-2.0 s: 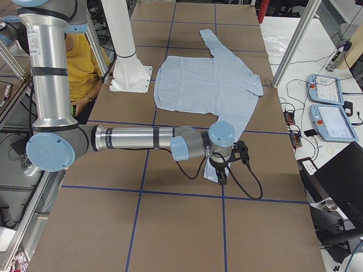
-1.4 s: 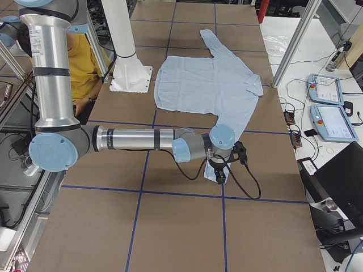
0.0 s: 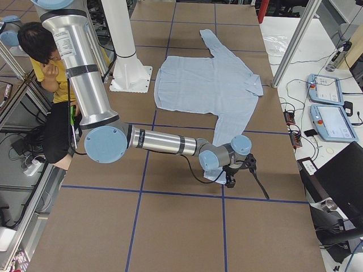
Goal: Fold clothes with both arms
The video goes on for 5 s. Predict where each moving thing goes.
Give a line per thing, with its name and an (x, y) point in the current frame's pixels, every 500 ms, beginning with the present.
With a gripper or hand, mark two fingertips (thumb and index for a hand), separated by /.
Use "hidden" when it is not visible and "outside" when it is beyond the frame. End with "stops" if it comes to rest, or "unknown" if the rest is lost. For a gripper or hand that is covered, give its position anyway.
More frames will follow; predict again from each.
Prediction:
hand on the left: (57, 67)/(51, 61) (57, 67)/(51, 61) (57, 67)/(51, 61) (58, 67)/(51, 61) (58, 67)/(51, 61) (58, 68)/(51, 61) (58, 68)/(51, 61) (51, 65)/(44, 60) (44, 62)/(37, 58) (36, 58)/(31, 56) (28, 39)/(28, 34)
robot's left gripper: outside/(203, 1) outside/(203, 1) outside/(203, 1) outside/(203, 1) outside/(204, 1) outside/(205, 0) outside/(207, 0) outside outside/(208, 0) (214, 4)/(212, 8) (214, 19)/(213, 23)
robot's right gripper: (224, 169)/(227, 184) (223, 172)/(223, 186) (221, 173)/(221, 185) (221, 175)/(221, 182) (223, 173)/(223, 173) (229, 148)/(229, 148) (229, 108)/(229, 108) (234, 80)/(234, 80) (232, 67)/(232, 67) (229, 58)/(226, 64) (225, 50)/(219, 60)

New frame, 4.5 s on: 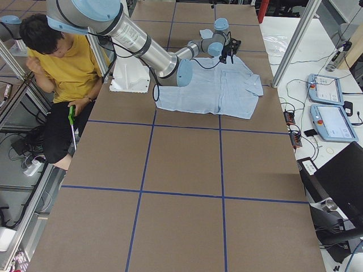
hand on the left: (36, 58)/(31, 56) (27, 39)/(28, 34) (27, 33)/(29, 28) (27, 28)/(30, 23) (27, 26)/(30, 20) (26, 26)/(29, 21) (26, 26)/(29, 21) (28, 27)/(31, 22) (30, 29)/(36, 23) (33, 30)/(40, 25) (31, 35)/(36, 29)
robot's left gripper: (214, 4)/(212, 8) (214, 19)/(213, 23) (211, 25)/(210, 29) (209, 28)/(208, 32) (208, 30)/(207, 33) (207, 32)/(207, 32) (212, 36)/(212, 36) (213, 58)/(213, 58) (216, 77)/(216, 77) (211, 74)/(215, 75) (204, 60)/(207, 60)
robot's right gripper: (229, 58)/(226, 64) (225, 50)/(219, 60) (224, 52)/(218, 63) (224, 53)/(218, 63) (224, 52)/(218, 63) (224, 51)/(219, 62) (228, 63)/(223, 74) (231, 89)/(227, 102) (227, 103)/(223, 116) (220, 102)/(216, 115) (193, 98)/(189, 110)

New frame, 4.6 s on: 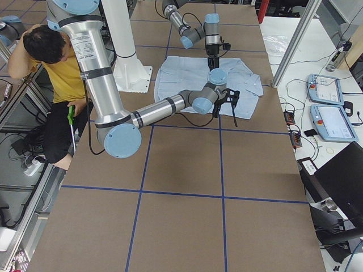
hand on the left: (34, 31)/(41, 25) (30, 36)/(35, 30) (33, 49)/(36, 45) (47, 76)/(49, 76) (62, 102)/(63, 108) (67, 112)/(67, 119) stops
robot's left gripper: (208, 69)/(212, 70) (204, 57)/(206, 57) (208, 52)/(210, 52) (208, 51)/(211, 52) (208, 51)/(211, 52) (208, 51)/(211, 51) (208, 50)/(211, 51) (208, 50)/(211, 51) (208, 50)/(211, 50) (200, 49)/(203, 51) (180, 53)/(182, 57)
robot's right gripper: (213, 100)/(209, 113) (185, 97)/(180, 109) (163, 102)/(156, 111) (159, 104)/(152, 113) (161, 106)/(154, 114) (165, 105)/(158, 113) (166, 103)/(161, 109) (166, 104)/(161, 109) (164, 108)/(164, 108) stops

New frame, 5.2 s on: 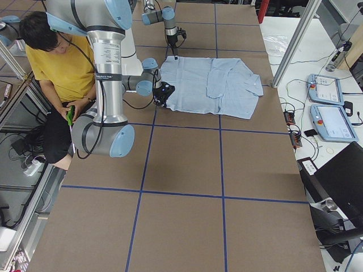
light blue shirt: (208, 87) (208, 87) (208, 87) (208, 87) (208, 86) (205, 84) (200, 82) (207, 85) (213, 87) (216, 87) (218, 87)
green-handled reacher tool: (70, 126) (68, 128) (65, 129) (63, 130) (64, 128) (64, 127) (64, 126) (64, 127) (64, 128) (63, 130) (63, 132)
hand on the left: (69, 110)/(67, 118) (67, 111)/(65, 118) (64, 111)/(63, 118) stops
hand on the right: (67, 105)/(73, 120) (67, 106)/(70, 120) (67, 107)/(68, 121) (67, 107)/(66, 121) (67, 107)/(66, 121) (66, 106)/(65, 120) (65, 105)/(64, 119) (64, 105)/(64, 121) stops
robot's left gripper: (175, 55)/(177, 60) (168, 57)/(170, 62) (168, 57)/(169, 61) (169, 59)/(169, 60) (166, 56)/(167, 56) (163, 51)/(163, 51) (157, 43)/(157, 43) (170, 41)/(170, 41) (189, 36)/(189, 36) (206, 42)/(206, 42) (221, 51)/(221, 51)
robot's right gripper: (165, 107)/(165, 107) (165, 106)/(165, 106) (165, 106)/(165, 106) (165, 105)/(165, 105) (166, 104)/(166, 104) (159, 99)/(159, 99) (151, 93)/(151, 93) (166, 87)/(166, 87) (192, 85)/(192, 85) (212, 90)/(212, 90) (225, 99)/(225, 99)

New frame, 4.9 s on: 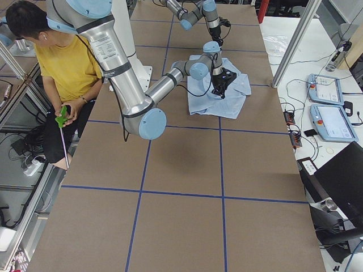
hand on the right: (63, 104)/(64, 123) (66, 105)/(66, 122) (64, 105)/(66, 122) (65, 106)/(66, 123) (65, 106)/(66, 123) (62, 85)/(60, 95) (59, 61)/(53, 64) (65, 95)/(63, 102) (68, 116)/(69, 126) stops
robot's left gripper: (219, 51)/(219, 51) (226, 51)/(226, 51) (229, 56)/(229, 56) (228, 56)/(229, 56) (228, 57)/(228, 57) (228, 56)/(229, 57) (228, 54)/(230, 55) (227, 53)/(229, 54) stops
robot's right gripper: (222, 97)/(222, 97) (233, 104)/(233, 104) (235, 108)/(235, 108) (235, 112)/(235, 112) (235, 112)/(234, 112) (231, 103)/(224, 110) (210, 103)/(201, 113) (201, 106)/(192, 114) (201, 109)/(192, 116) (197, 111)/(196, 112) (190, 103)/(190, 103)

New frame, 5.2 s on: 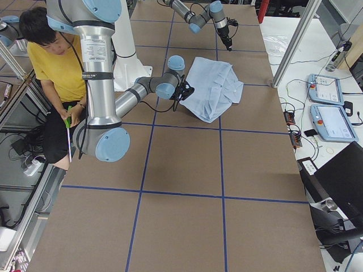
light blue shirt: (212, 88) (196, 91) (181, 94) (170, 96) (170, 96) (172, 95) (178, 91) (183, 88) (189, 86) (197, 84) (201, 83)
green-handled reacher tool: (69, 130) (69, 130) (69, 129) (69, 129) (69, 129) (67, 131) (63, 136) (59, 142) (56, 145) stops
hand on the left: (67, 115)/(66, 121) (67, 115)/(66, 121) (67, 115)/(66, 121) (67, 114)/(66, 121) (67, 114)/(66, 121) (66, 116)/(65, 123) (63, 120)/(62, 128) (61, 124)/(59, 134) (58, 127)/(57, 137) stops
hand on the right: (67, 114)/(70, 126) (67, 114)/(70, 126) (67, 114)/(69, 125) (67, 114)/(69, 125) (67, 114)/(70, 126) (66, 116)/(68, 128) (64, 122)/(65, 133) (61, 128)/(61, 137) (59, 132)/(58, 140) (57, 132)/(57, 141) (56, 133)/(56, 141)
robot's left gripper: (228, 50)/(230, 51) (226, 47)/(227, 48) (216, 48)/(218, 49) (200, 56)/(203, 58) (185, 64)/(189, 66) (180, 67)/(184, 69) (185, 67)/(185, 67) (197, 62)/(197, 62) (223, 61)/(223, 61) (232, 62)/(234, 63) (220, 52)/(223, 54)
robot's right gripper: (179, 100)/(179, 100) (140, 86)/(139, 86) (132, 84)/(126, 88) (149, 83)/(138, 89) (190, 87)/(178, 95) (201, 90)/(190, 99) (203, 91)/(192, 99) (205, 91)/(194, 100) (208, 88)/(197, 97) (204, 80)/(196, 90) (187, 77)/(182, 87)

